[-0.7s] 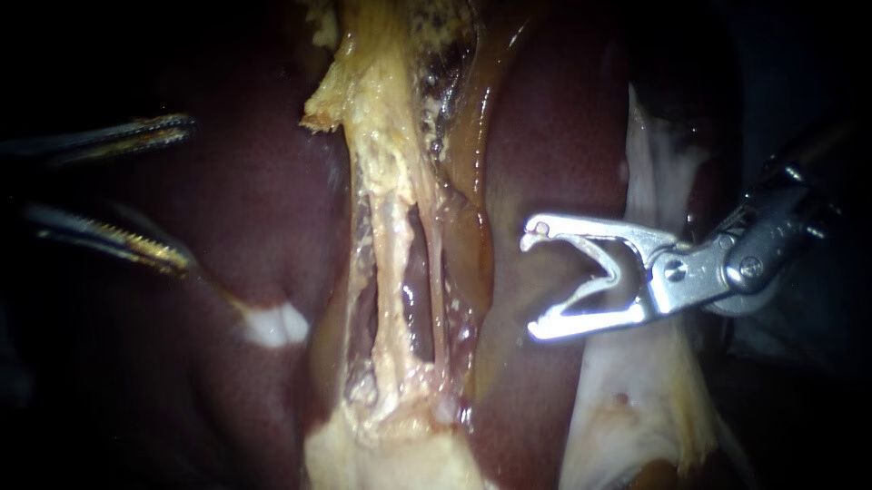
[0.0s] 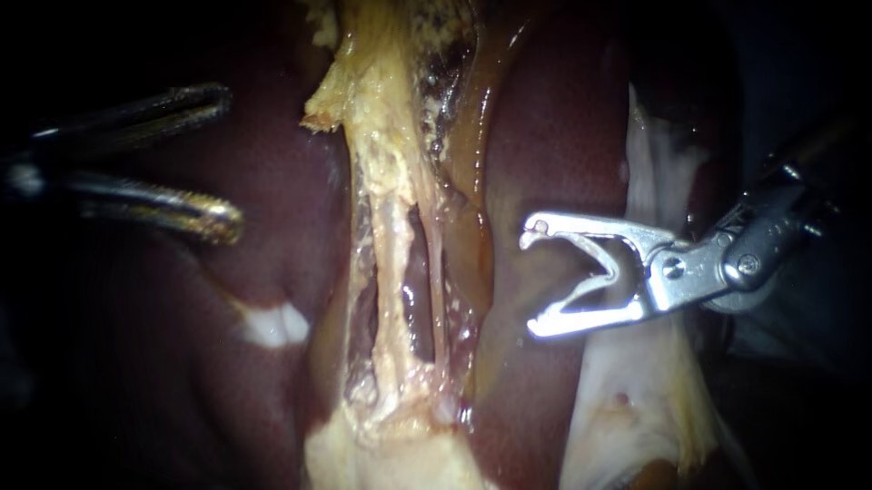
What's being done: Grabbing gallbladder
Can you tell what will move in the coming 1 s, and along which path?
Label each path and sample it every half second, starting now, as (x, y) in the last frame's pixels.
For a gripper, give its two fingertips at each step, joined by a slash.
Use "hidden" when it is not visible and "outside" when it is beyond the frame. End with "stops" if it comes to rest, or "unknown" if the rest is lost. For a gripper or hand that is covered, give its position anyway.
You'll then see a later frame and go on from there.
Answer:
left gripper: (228, 98)/(241, 226) (278, 76)/(302, 165) (331, 61)/(364, 114)

